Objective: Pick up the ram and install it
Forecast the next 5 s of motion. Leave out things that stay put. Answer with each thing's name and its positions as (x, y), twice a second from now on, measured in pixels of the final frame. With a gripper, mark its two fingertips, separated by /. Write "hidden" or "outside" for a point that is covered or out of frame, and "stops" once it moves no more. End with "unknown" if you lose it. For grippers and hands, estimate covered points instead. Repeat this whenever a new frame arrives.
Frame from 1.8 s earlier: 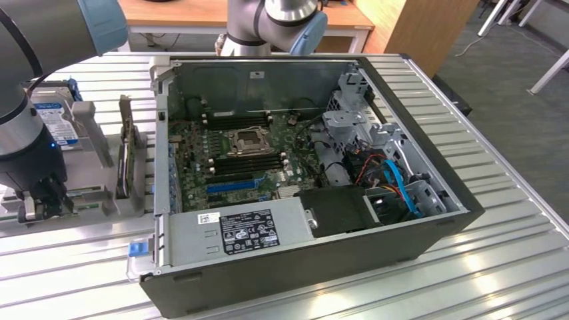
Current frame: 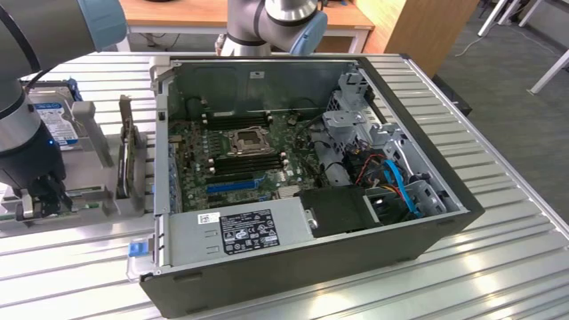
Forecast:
green RAM stick: (48, 213) (48, 213) (48, 213) (48, 214) (48, 214) (48, 214) (48, 214) (46, 212) (45, 208) (43, 205) (40, 201)
gripper: (64, 207)/(64, 208) (64, 207)/(64, 208) (64, 208)/(64, 209) (64, 209)/(63, 210) (64, 208)/(64, 209) (64, 208)/(64, 209) (64, 208)/(63, 209) (63, 206)/(63, 207) (61, 203)/(61, 204) (59, 199)/(59, 200) (56, 194)/(56, 195)

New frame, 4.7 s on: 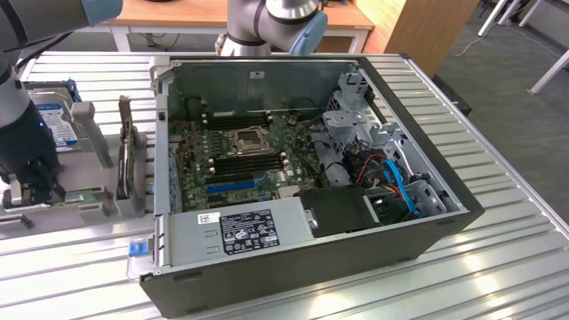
green RAM stick: (42, 204) (38, 199) (35, 194) (31, 188) (28, 182) (23, 176) (19, 169) (15, 161) (11, 154) (7, 146) (4, 138)
gripper: (58, 197)/(58, 198) (54, 192)/(54, 193) (51, 186)/(50, 187) (47, 181)/(47, 182) (43, 175)/(42, 176) (38, 168)/(38, 169) (33, 160)/(33, 161) (28, 153)/(27, 154) (23, 145)/(22, 147) (17, 138)/(17, 139) (13, 132)/(12, 133)

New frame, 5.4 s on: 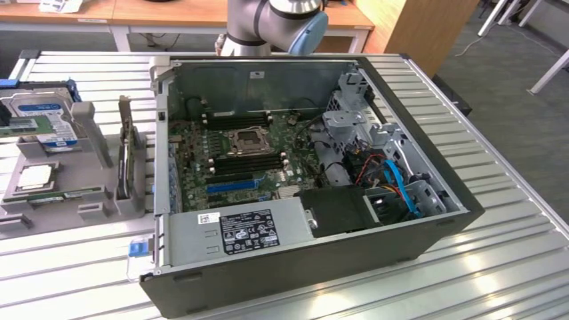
gripper: (5, 121)/(5, 122) (5, 121)/(4, 122) (3, 118)/(3, 119) (3, 117)/(2, 119) (3, 117)/(2, 118) (5, 117)/(5, 118) (7, 117)/(7, 118) (9, 116)/(9, 117) (13, 115)/(12, 116) (17, 115)/(17, 116) (23, 114)/(23, 115)

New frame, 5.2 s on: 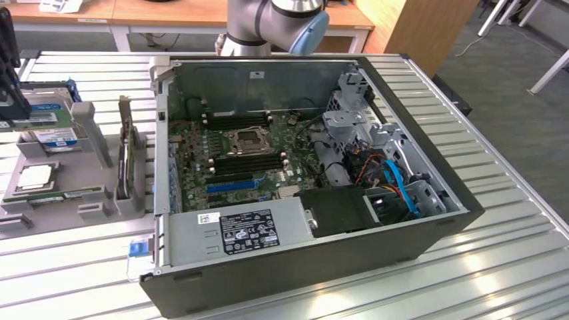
green RAM stick: (7, 122) (12, 121) (16, 121) (21, 121) (29, 120) (36, 120) (43, 120) (50, 119) (55, 119) (60, 118) (65, 118)
gripper: (25, 114)/(24, 115) (29, 114)/(29, 115) (35, 114)/(35, 115) (42, 113)/(42, 114) (52, 113)/(51, 114) (60, 112)/(60, 113) (68, 112)/(68, 113) (75, 111)/(75, 112) (81, 111)/(81, 112) (87, 111)/(87, 112) (92, 110)/(92, 111)

